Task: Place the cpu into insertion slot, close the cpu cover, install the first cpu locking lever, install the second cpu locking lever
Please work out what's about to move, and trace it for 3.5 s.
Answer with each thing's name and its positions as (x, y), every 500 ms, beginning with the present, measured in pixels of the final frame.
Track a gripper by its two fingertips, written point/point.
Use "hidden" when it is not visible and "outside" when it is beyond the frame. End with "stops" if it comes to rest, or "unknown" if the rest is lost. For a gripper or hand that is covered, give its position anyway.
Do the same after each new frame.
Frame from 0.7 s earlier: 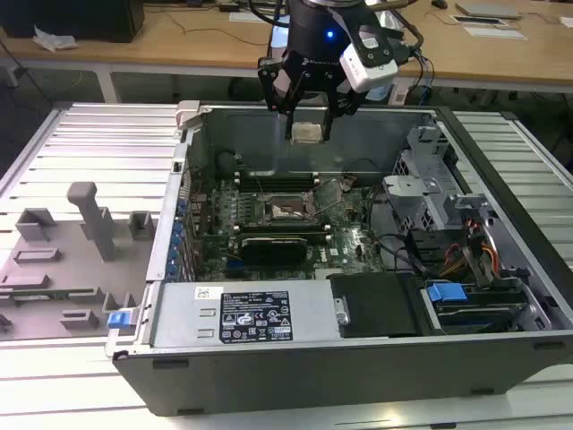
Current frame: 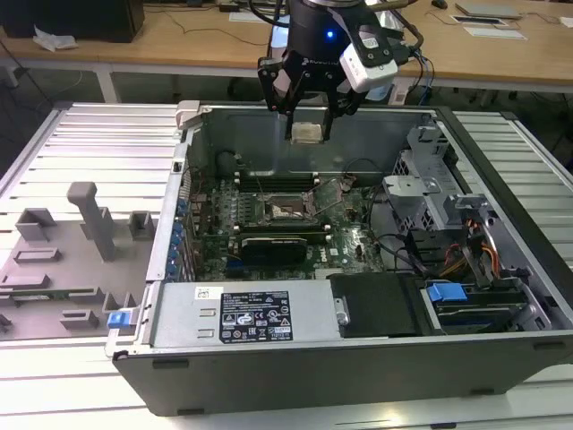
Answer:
silver CPU chip: (307, 133) (305, 137) (303, 141) (302, 146) (302, 151) (301, 156) (300, 160) (302, 163)
gripper: (323, 139)/(291, 137) (322, 140)/(291, 138) (319, 145)/(288, 144) (318, 150)/(287, 149) (317, 156)/(286, 155) (316, 160)/(286, 159) (315, 164)/(286, 164) (317, 169)/(287, 165)

